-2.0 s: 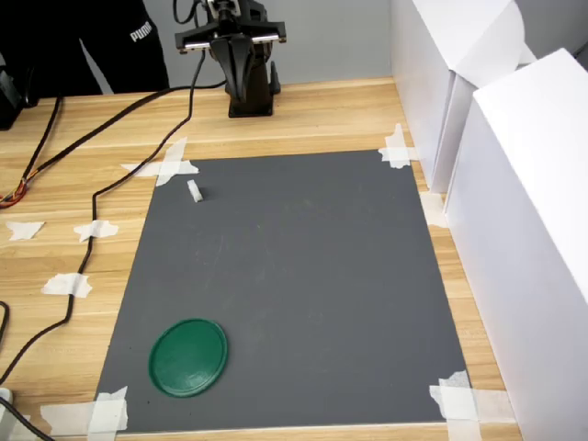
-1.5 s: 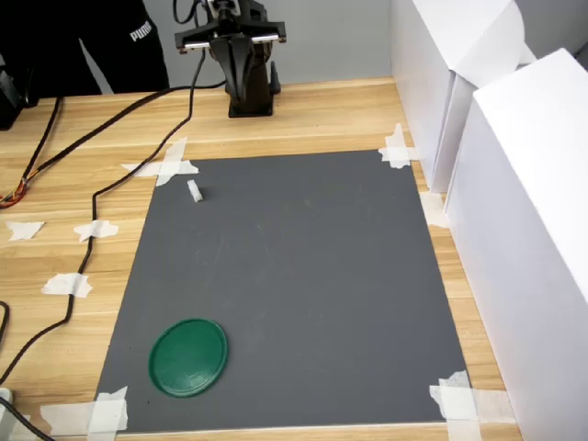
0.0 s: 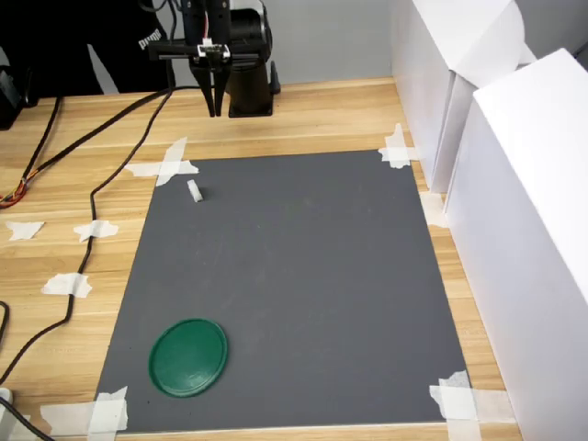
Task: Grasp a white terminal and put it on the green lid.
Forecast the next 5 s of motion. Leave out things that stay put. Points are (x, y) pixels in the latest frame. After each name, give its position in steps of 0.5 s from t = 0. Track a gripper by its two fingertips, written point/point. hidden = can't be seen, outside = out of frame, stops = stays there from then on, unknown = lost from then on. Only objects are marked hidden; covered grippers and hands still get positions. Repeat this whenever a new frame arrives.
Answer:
gripper: (214, 114)/(214, 114) (181, 120)/(181, 120) (192, 122)/(177, 126) (196, 114)/(145, 133) (201, 135)/(150, 154) (204, 158)/(157, 178) (203, 174)/(161, 196) (210, 174)/(170, 197) (218, 178)/(178, 200) (210, 182)/(172, 202) (196, 191)/(190, 194)

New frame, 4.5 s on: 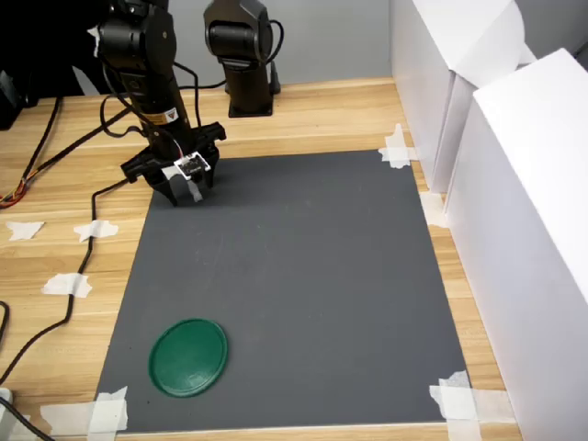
white terminal: (195, 190) (195, 191) (175, 193) (133, 253) (163, 320) (171, 345) (176, 346) stops
gripper: (210, 182)/(172, 202) (196, 191)/(190, 194) (180, 194)/(173, 197) (142, 248)/(132, 252) (166, 313)/(157, 318) (177, 337)/(167, 343) (195, 326)/(154, 354) (173, 275)/(155, 284) (163, 174)/(163, 174) (197, 145)/(197, 145) (220, 121)/(220, 121)

